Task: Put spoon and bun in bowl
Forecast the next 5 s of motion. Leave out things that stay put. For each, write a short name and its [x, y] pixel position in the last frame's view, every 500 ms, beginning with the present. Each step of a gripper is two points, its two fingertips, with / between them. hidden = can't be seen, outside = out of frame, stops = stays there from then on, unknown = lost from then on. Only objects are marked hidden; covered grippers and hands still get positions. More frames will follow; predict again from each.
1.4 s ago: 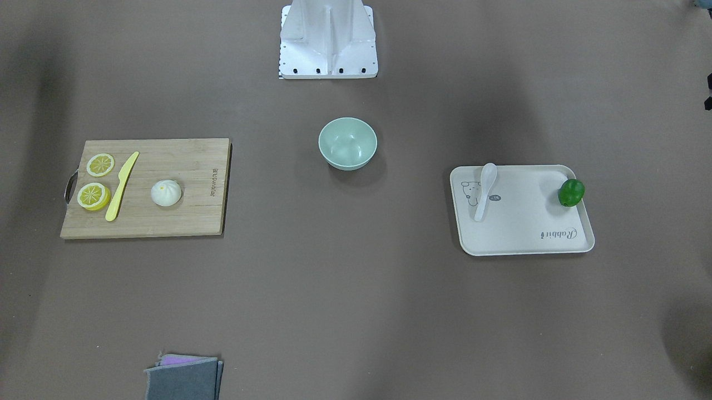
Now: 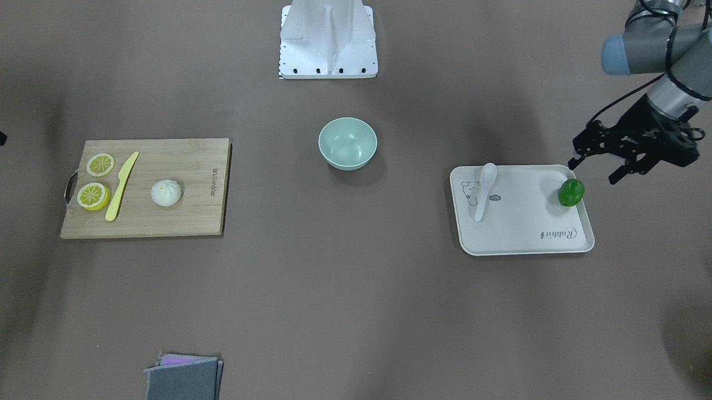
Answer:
white spoon: [485, 191] [485, 191] [485, 191] [485, 191] [483, 192] [481, 192] [450, 183] [417, 173] [383, 161] [350, 150] [347, 156]
robot's left gripper: [611, 182]/[573, 169] [529, 190]/[494, 180] [503, 195]/[474, 188] [491, 197]/[469, 191] [487, 197]/[472, 193] [483, 197]/[475, 195] [463, 191]/[455, 189] [411, 174]/[404, 172] [359, 150]/[351, 148] [353, 145]/[343, 142] [380, 154]/[345, 142]
robot's right gripper: [2, 142]/outside [72, 161]/[28, 163] [84, 164]/[40, 165] [85, 164]/[41, 165] [85, 164]/[41, 166] [86, 164]/[42, 166] [87, 165]/[43, 167] [87, 165]/[43, 167] [88, 165]/[44, 167] stops

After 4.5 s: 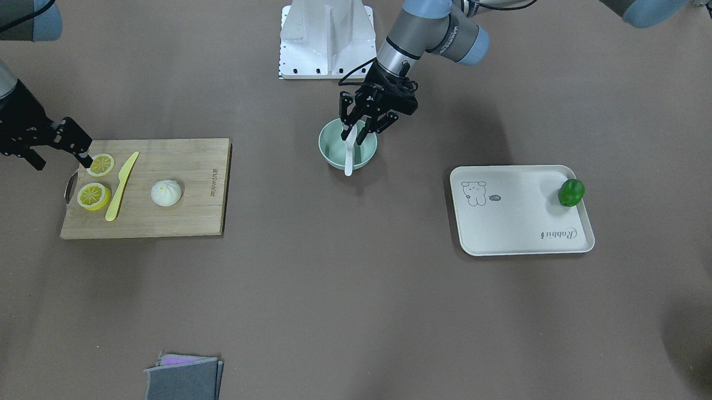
white bun: [166, 193] [166, 193] [166, 193] [166, 193] [166, 193] [181, 190] [203, 184] [252, 170] [301, 156] [349, 142] [356, 139]
robot's left gripper: [353, 145]/[343, 142] [380, 154]/[345, 142] [515, 190]/[476, 177] [623, 188]/[581, 171] [632, 187]/[591, 170] [632, 187]/[590, 170] [631, 187]/[590, 171] [630, 190]/[589, 173] stops
robot's right gripper: [89, 165]/[45, 167] [93, 166]/[49, 169] [120, 174]/[75, 177] [162, 183]/[120, 183] [176, 190]/[143, 189] [179, 188]/[164, 187] [211, 181]/[200, 180] [289, 154]/[282, 154] [337, 137]/[332, 137] [359, 128]/[341, 127] [359, 130]/[318, 129]

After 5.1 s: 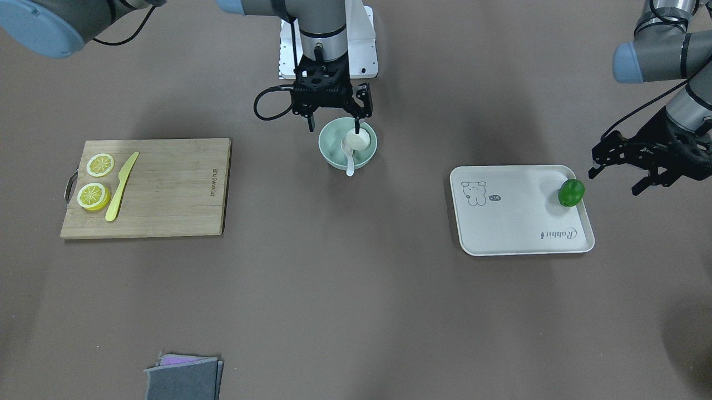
robot's left gripper: [632, 192]/[591, 177] [658, 180]/[617, 168] outside/[672, 146] outside outside outside outside outside stops
robot's right gripper: [353, 132]/[312, 131] [267, 166]/[221, 166] [132, 190]/[77, 195] outside outside outside outside outside outside outside outside

